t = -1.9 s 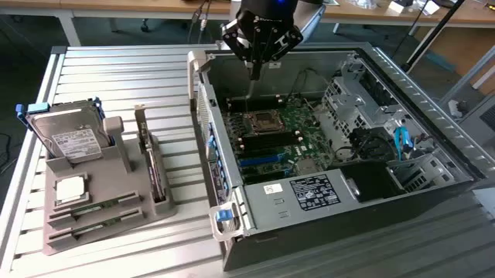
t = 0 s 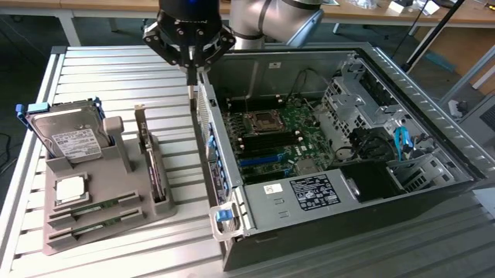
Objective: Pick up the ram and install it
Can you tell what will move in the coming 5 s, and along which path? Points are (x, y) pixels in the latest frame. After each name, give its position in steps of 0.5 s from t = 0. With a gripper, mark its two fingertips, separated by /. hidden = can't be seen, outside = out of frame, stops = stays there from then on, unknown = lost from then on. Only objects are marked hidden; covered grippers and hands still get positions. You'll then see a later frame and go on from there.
gripper: (195, 78)/(194, 78) (178, 80)/(177, 80) (162, 82)/(162, 82) (136, 85)/(136, 85) (118, 87)/(118, 87) (102, 89)/(102, 89) (87, 90)/(87, 90) (86, 92)/(86, 92) (85, 97)/(84, 97) (83, 102)/(83, 102) (82, 108)/(82, 108)

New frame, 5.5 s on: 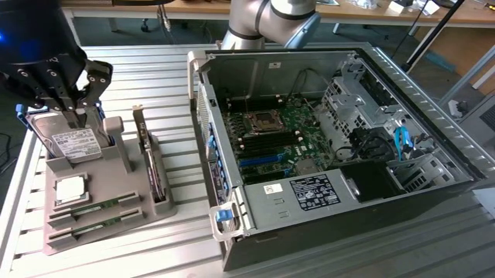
gripper: (80, 118)/(80, 118) (78, 129)/(78, 129) (75, 144)/(75, 144) (74, 153)/(73, 153) (74, 154)/(73, 154) (74, 154)/(73, 154) (74, 154)/(73, 154) (78, 161)/(78, 161) (81, 165)/(80, 166) (83, 169)/(83, 169) (86, 173)/(85, 173)

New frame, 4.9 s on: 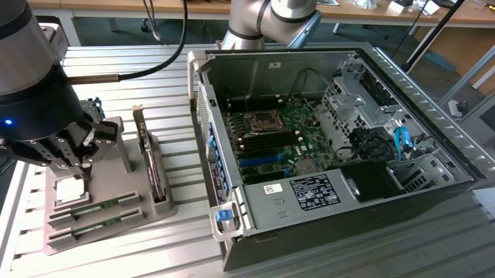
gripper: (85, 172)/(85, 172) (88, 176)/(87, 176) (90, 181)/(90, 181) (93, 187)/(93, 187) (96, 193)/(96, 193) (98, 196)/(98, 196) (100, 200)/(100, 200) (102, 204)/(101, 204) (104, 207)/(103, 207) (105, 210)/(105, 210) (106, 212)/(106, 212)

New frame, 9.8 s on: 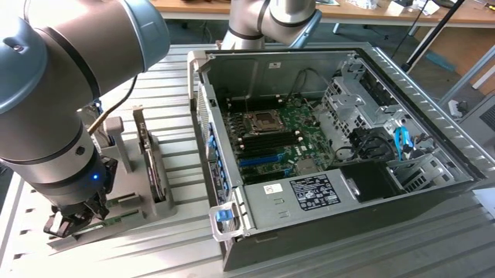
gripper: (102, 212)/(102, 213) (102, 213)/(102, 213) (101, 213)/(101, 213) (101, 213)/(101, 214) (101, 214)/(101, 214) (100, 214)/(100, 215) (100, 215)/(100, 215) (100, 215)/(100, 216) (100, 215)/(100, 216) (99, 208)/(101, 223) (99, 208)/(101, 223)

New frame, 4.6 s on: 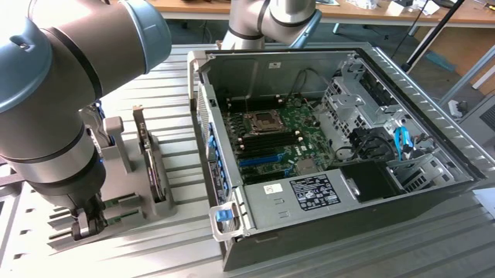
gripper: (99, 208)/(101, 223) (99, 208)/(101, 223) (99, 209)/(101, 223) (99, 210)/(100, 225) (99, 210)/(101, 225) (100, 211)/(101, 226) (100, 212)/(102, 227) (101, 213)/(103, 228) (101, 213)/(103, 228) (102, 219)/(102, 222) (102, 219)/(102, 221)

